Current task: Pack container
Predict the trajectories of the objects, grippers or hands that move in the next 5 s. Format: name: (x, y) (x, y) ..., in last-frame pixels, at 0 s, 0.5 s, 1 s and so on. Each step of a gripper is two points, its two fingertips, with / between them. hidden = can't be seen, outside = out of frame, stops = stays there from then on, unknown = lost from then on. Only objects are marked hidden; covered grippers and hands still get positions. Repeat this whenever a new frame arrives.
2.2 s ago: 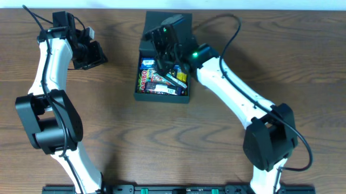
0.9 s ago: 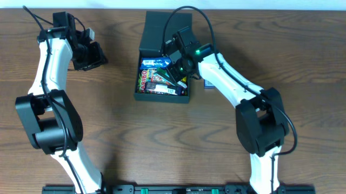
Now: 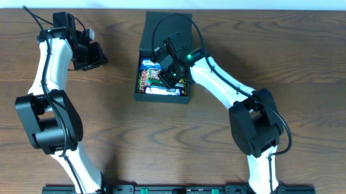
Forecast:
small blue packet with barcode: hidden (209, 79) (209, 79) (209, 79) (209, 79) (210, 79) (210, 69) (192, 56) (179, 76) (181, 76) (182, 77)
robot's right gripper: (161, 80)/(161, 80) (165, 54)/(165, 54) (208, 61)/(226, 55) (206, 81)/(222, 75) (203, 80)/(218, 75) (205, 82)/(213, 79) (206, 82)/(214, 80) (187, 56)/(195, 56) (172, 79)/(181, 80) (174, 75)/(191, 78) (184, 77)/(184, 77)

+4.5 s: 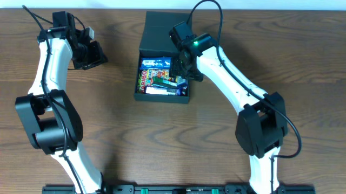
dark green hinged box: (164, 57) (164, 57) (164, 57) (164, 57) (164, 57) (164, 57) (164, 57) (164, 56) (163, 52) (159, 50) (160, 55)
robot's left gripper: (100, 63)/(107, 60) (100, 63)/(107, 60) (100, 62)/(107, 60) (101, 62)/(106, 60) (116, 42)/(116, 41) (135, 39)/(135, 39) (139, 41)/(140, 41) (142, 41)/(142, 41) (134, 32)/(134, 32) (135, 28)/(135, 28) (133, 29)/(133, 29)
robot's right gripper: (174, 75)/(191, 78) (184, 77)/(184, 77) (186, 82)/(186, 82) (184, 63)/(184, 63) (212, 39)/(212, 39) (197, 45)/(197, 45) (194, 45)/(194, 45) (189, 43)/(189, 43) (185, 37)/(185, 37) (181, 18)/(181, 18) (180, 21)/(180, 21)

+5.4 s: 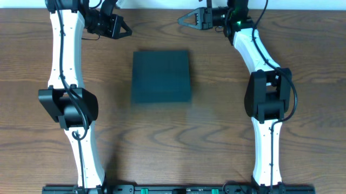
robot's left gripper: (132, 33)/(132, 33) (126, 20)/(126, 20) (122, 2)/(122, 2) (92, 22)/(93, 22) (92, 104)/(94, 104) (88, 121)/(117, 119) (83, 138)/(113, 132) (61, 140)/(89, 126) (64, 145)/(90, 132) (79, 135)/(106, 129) (82, 134)/(108, 129)
robot's right gripper: (178, 22)/(178, 22) (181, 7)/(181, 7) (191, 0)/(191, 0) (267, 9)/(267, 9) (251, 124)/(255, 122) (235, 141)/(263, 131) (234, 146)/(261, 137) stops

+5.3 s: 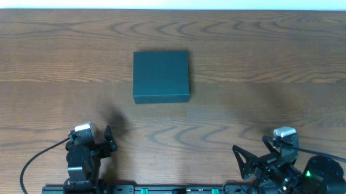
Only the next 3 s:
robot's right gripper: (234, 147)/(261, 137) (236, 144)/(264, 134) (234, 144)/(262, 128) (226, 143)/(250, 130) stops

